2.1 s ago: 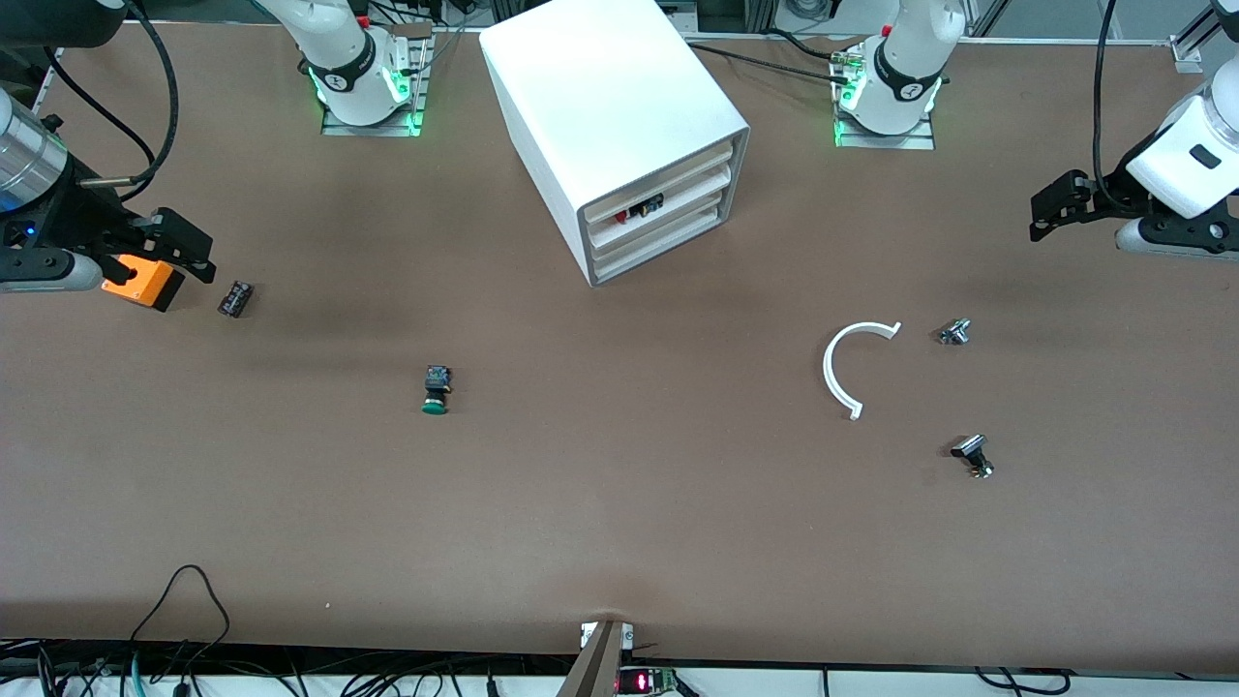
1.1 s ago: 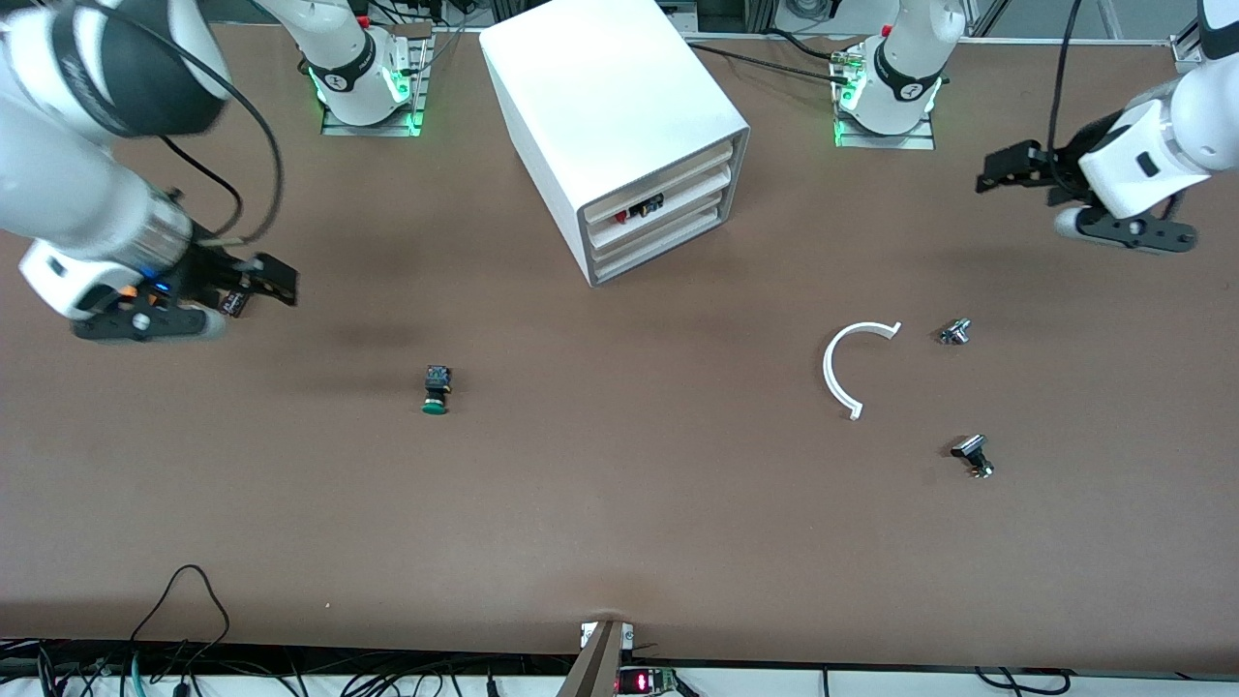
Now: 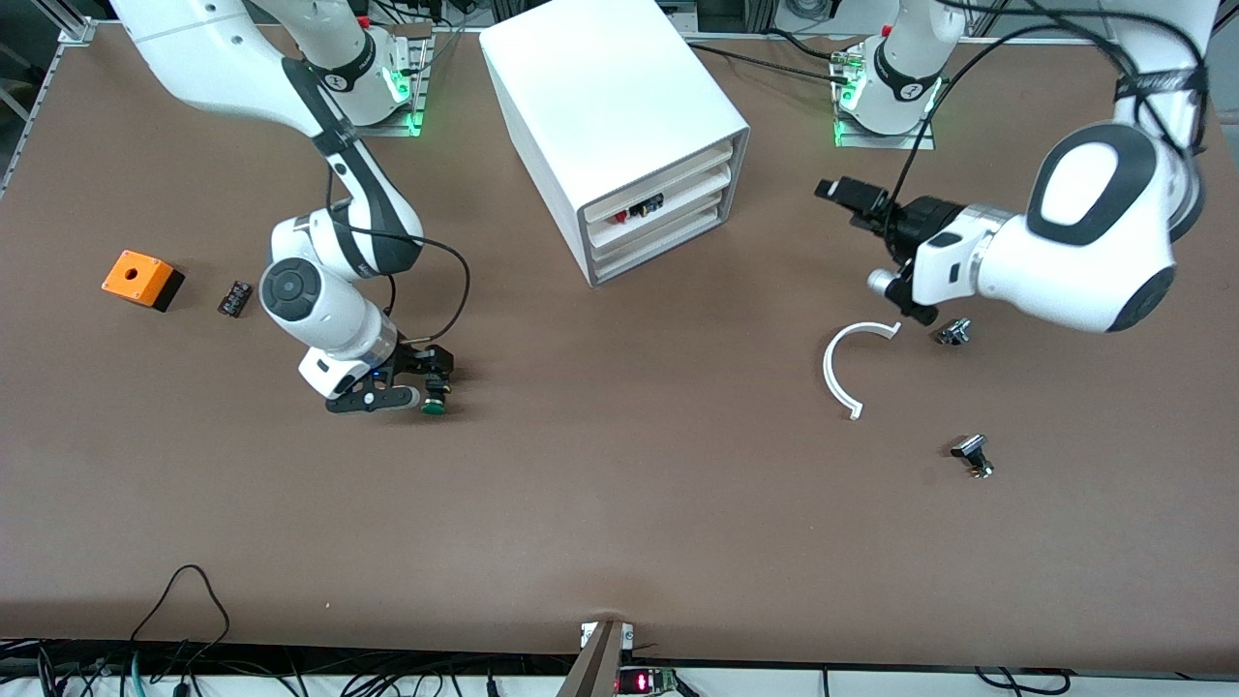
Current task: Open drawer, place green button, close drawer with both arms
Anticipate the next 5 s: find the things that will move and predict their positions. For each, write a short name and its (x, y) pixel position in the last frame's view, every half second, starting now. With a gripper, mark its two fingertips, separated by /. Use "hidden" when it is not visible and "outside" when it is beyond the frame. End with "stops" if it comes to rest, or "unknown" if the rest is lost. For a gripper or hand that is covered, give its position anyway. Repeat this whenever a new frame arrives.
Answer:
green push button: (437, 389) (441, 389) (444, 389) (442, 391) (437, 392) (434, 387) (464, 370) (515, 340) (586, 313) (656, 297) (683, 298)
white drawer: (643, 197) (643, 197) (643, 197) (643, 197) (643, 197) (643, 197) (644, 199) (657, 218) (683, 254) (687, 263) (687, 263)
robot's left gripper: (818, 189)/(850, 216) (761, 230)/(782, 260) (717, 231)/(730, 260) (691, 236)/(696, 250) (675, 231)/(679, 245) (657, 219)/(660, 230) (658, 221)/(658, 225) (681, 253)/(682, 257) (710, 292)/(712, 296) (714, 300)/(716, 304) (729, 305)/(738, 322)
robot's right gripper: (391, 381)/(441, 375) (404, 383)/(450, 379) (425, 384)/(447, 382) (425, 386)/(447, 387) (436, 372)/(459, 379) (435, 364)/(457, 378) (468, 345)/(488, 363) (521, 318)/(539, 338) (596, 293)/(612, 314) (667, 281)/(679, 302) (692, 283)/(703, 302)

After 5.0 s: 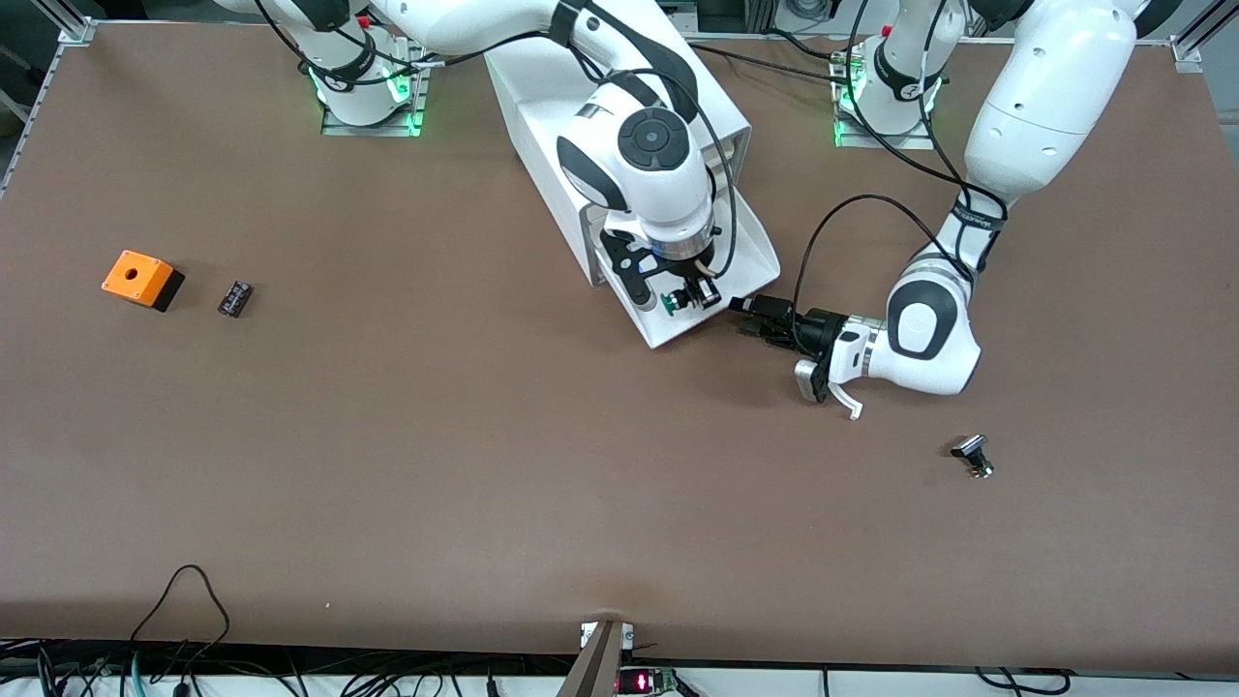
green push button: (683, 298) (694, 296) (697, 299) (699, 300) (699, 300) (699, 300) (699, 300) (699, 300) (699, 300) (684, 285) (666, 255)
white drawer: (687, 263) (687, 263) (687, 263) (687, 263) (687, 263) (687, 263) (687, 263) (687, 263) (687, 263) (676, 246) (658, 219)
robot's left gripper: (729, 305)/(738, 322) (751, 320)/(773, 333) (776, 328)/(815, 328) (832, 346)/(885, 338) (869, 361)/(929, 352) (812, 391)/(866, 374) (758, 358)/(804, 337) (742, 346)/(771, 329) (704, 336)/(739, 317) (682, 317)/(722, 298) (670, 280)/(715, 262)
robot's right gripper: (692, 283)/(703, 303) (703, 281)/(713, 300) (700, 280)/(715, 306) (667, 298)/(691, 343) (569, 332)/(601, 382) (450, 357)/(492, 404) (333, 353)/(394, 381) (193, 317)/(264, 328) (149, 251)/(227, 255) (142, 225)/(221, 228) (149, 225)/(228, 227)

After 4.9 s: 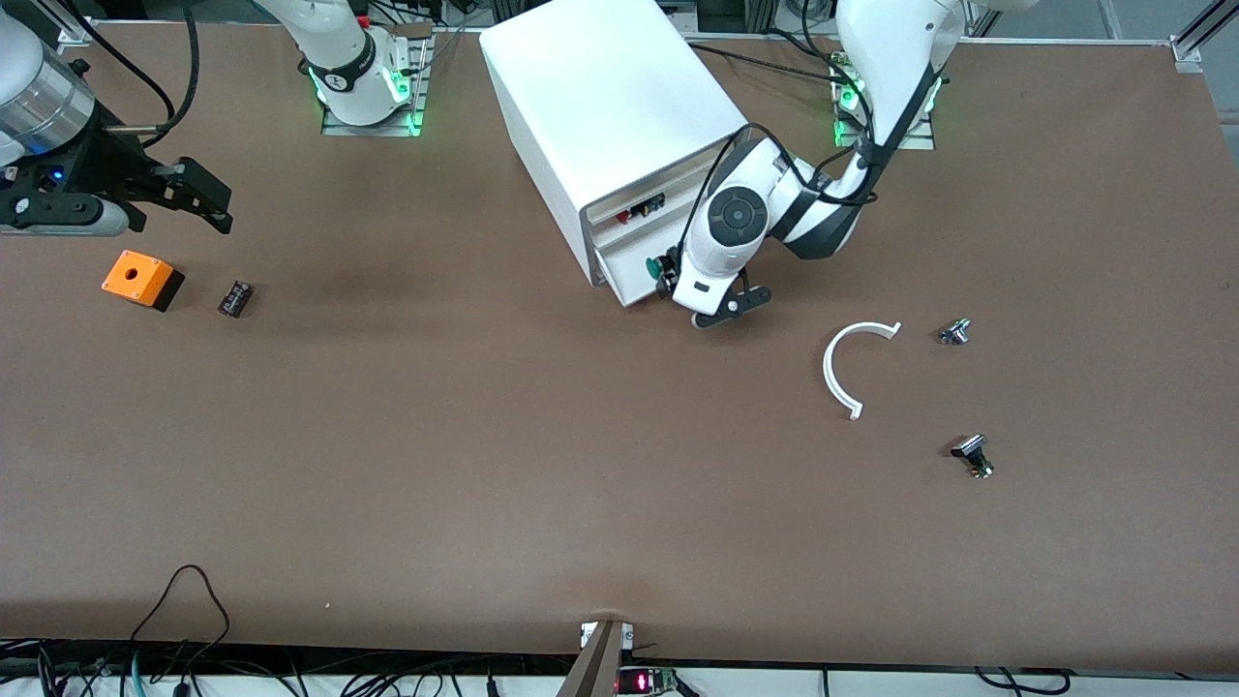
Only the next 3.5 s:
green push button: (670, 261) (654, 238) stops
white drawer: (662, 225) (646, 203) stops
robot's left gripper: (672, 290)/(716, 272) (660, 263)/(706, 247) (652, 252)/(698, 237) (652, 251)/(698, 235) (714, 294)/(765, 277) (834, 308)/(898, 302) (990, 297)/(1065, 309) (1037, 271)/(1118, 283)

